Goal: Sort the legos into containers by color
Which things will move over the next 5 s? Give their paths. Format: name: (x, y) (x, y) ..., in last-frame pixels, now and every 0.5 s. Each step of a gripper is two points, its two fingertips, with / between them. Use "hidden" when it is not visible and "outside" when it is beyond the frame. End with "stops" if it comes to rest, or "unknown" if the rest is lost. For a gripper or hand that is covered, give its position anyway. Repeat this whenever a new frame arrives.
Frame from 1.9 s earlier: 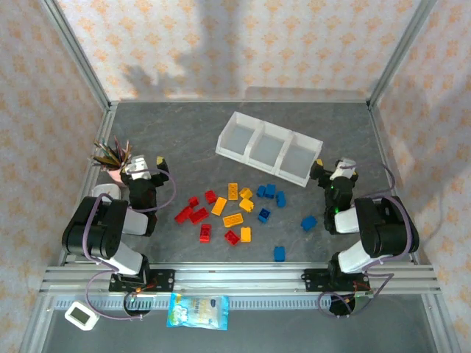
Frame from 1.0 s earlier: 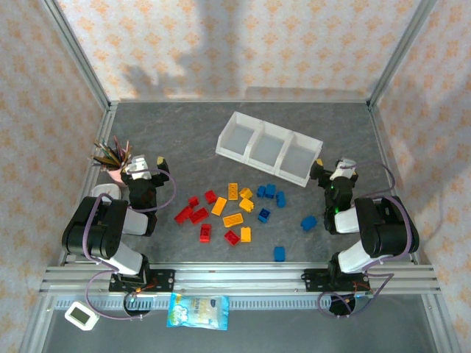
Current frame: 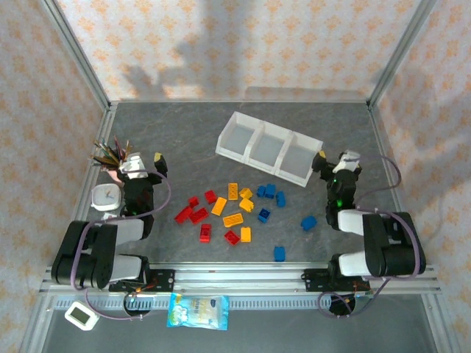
blue lego brick: (263, 215) (263, 215) (263, 215) (263, 215) (263, 215) (263, 215) hidden hidden hidden hidden (239, 137)
robot's left gripper: (128, 161)/(155, 154) (128, 158)/(150, 146) (161, 164)/(181, 155) (195, 183)/(216, 181) (204, 192)/(225, 191) (203, 192)/(224, 191) (200, 190)/(221, 188) (190, 174)/(212, 168) (181, 170)/(203, 162) (181, 167)/(203, 159) (184, 165)/(206, 158)
robot's right gripper: (323, 153)/(348, 160) (329, 148)/(348, 162) (305, 155)/(327, 167) (272, 192)/(296, 198) (260, 208)/(278, 214) (260, 209)/(269, 212) (257, 197)/(264, 199) (241, 152)/(248, 153) (233, 130)/(239, 131) (237, 124)/(247, 125) (238, 123)/(252, 124)

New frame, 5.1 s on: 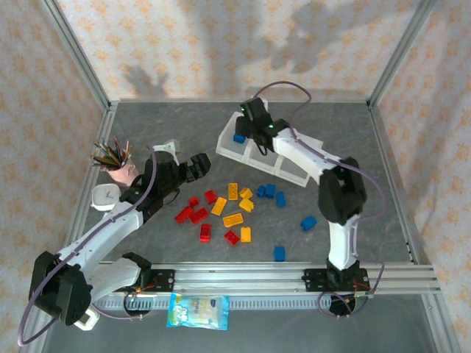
blue lego brick: (280, 199) (280, 199) hidden hidden hidden hidden hidden hidden (232, 145) (229, 143) (229, 143)
robot's left gripper: (185, 165)/(206, 158) (202, 177)/(223, 173) (211, 187)/(231, 184) (210, 187)/(231, 183) (209, 186)/(230, 182) (205, 183)/(227, 179) (190, 169)/(211, 162) (183, 167)/(203, 159) (182, 166)/(203, 158) (185, 167)/(205, 159) (203, 182)/(223, 178)
robot's right gripper: (241, 125)/(257, 127) (267, 165)/(286, 168) (276, 196)/(294, 200) (277, 200)/(289, 202) (279, 200)/(284, 201) (276, 185)/(281, 186) (246, 157)/(251, 157) (230, 139)/(235, 139) (228, 138)/(237, 137) (243, 144)/(256, 143) (263, 180)/(279, 182)

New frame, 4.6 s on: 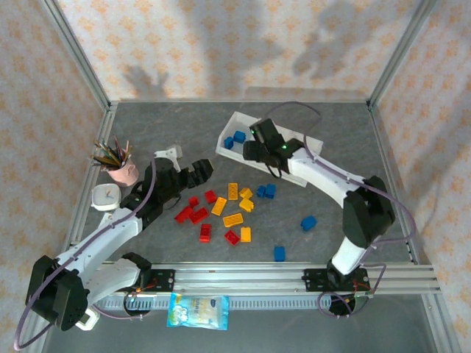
blue lego brick: (270, 190) (270, 190) (271, 191) (272, 193) hidden hidden hidden hidden (247, 133) (246, 135) (245, 138)
robot's left gripper: (189, 170)/(209, 163) (203, 184)/(223, 179) (206, 185)/(226, 180) (208, 187)/(229, 182) (208, 186)/(228, 182) (209, 184)/(229, 179) (202, 174)/(222, 169) (187, 165)/(207, 156) (188, 165)/(209, 158) (192, 164)/(212, 157) (203, 180)/(224, 175)
robot's right gripper: (249, 150)/(264, 151) (263, 181)/(280, 184) (267, 188)/(283, 192) (270, 190)/(285, 194) (266, 189)/(279, 191) (272, 189)/(279, 190) (262, 161)/(269, 162) (241, 131)/(248, 131) (243, 125)/(254, 126) (249, 134)/(265, 136) (255, 176)/(273, 178)

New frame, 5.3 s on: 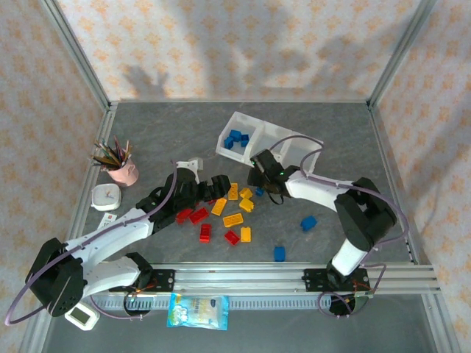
small blue lego brick: (260, 190) (260, 190) (260, 190) hidden (242, 143) (242, 148) stops
blue lego brick: (308, 223) (308, 223) (308, 223) (308, 223) (308, 223) (308, 223) (308, 223) (308, 223) (307, 223) (301, 222) (295, 221)
robot's left gripper: (207, 184)/(228, 180) (207, 185)/(228, 180) (207, 184)/(228, 179) (195, 171)/(216, 165) (190, 164)/(211, 157) (191, 164)/(212, 156) (205, 171)/(226, 167) (223, 187)/(243, 187) (229, 193)/(250, 193) (226, 190)/(248, 190) (225, 188)/(247, 188)
robot's right gripper: (254, 178)/(269, 181) (257, 183)/(266, 185) (259, 183)/(264, 184) (244, 146)/(250, 147) (238, 133)/(244, 134) (236, 133)/(247, 134) (264, 147)/(281, 150) (291, 187)/(313, 197) (298, 207)/(320, 221) (292, 210)/(308, 220) (291, 213)/(299, 217)

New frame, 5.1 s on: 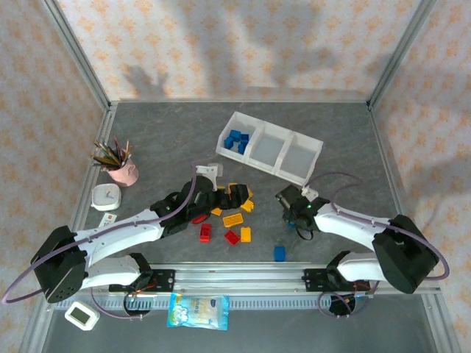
blue lego brick: (294, 221) (273, 189) hidden (234, 146) stops
robot's left gripper: (225, 188)/(246, 188) (211, 176)/(232, 173) (190, 166)/(211, 159) (188, 166)/(209, 158) (190, 167)/(211, 160) (205, 180)/(226, 176) (215, 202)/(236, 200) (215, 204)/(235, 201) (214, 204)/(234, 201) (209, 201)/(230, 198) (192, 182)/(213, 176)
robot's right gripper: (291, 213)/(298, 217) (272, 183)/(280, 185) (234, 137)/(242, 138) (232, 128)/(244, 129) (237, 133)/(254, 134) (259, 182)/(282, 182) (265, 227)/(289, 228) (267, 246)/(288, 247) (272, 248)/(282, 249) (264, 226)/(272, 227) (242, 164)/(249, 164)

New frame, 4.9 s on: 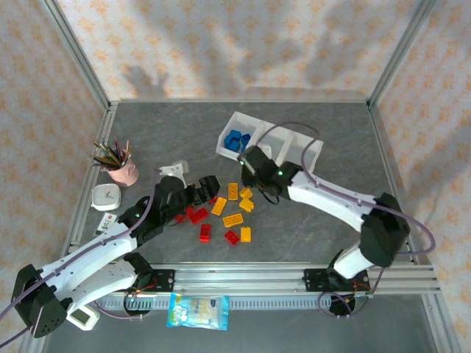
robot's left gripper: (194, 185)/(216, 179) (180, 175)/(202, 167) (180, 175)/(201, 166) (181, 173)/(202, 164) (188, 183)/(208, 175) (194, 189)/(214, 182) stops
robot's right gripper: (248, 173)/(255, 174) (230, 141)/(237, 141) (232, 121)/(245, 122) (232, 133)/(250, 132) (241, 171)/(261, 170) (237, 181)/(256, 181) (241, 189)/(257, 189) (237, 193)/(254, 192) (243, 194)/(259, 193) (248, 193)/(260, 191) (251, 192)/(259, 191)

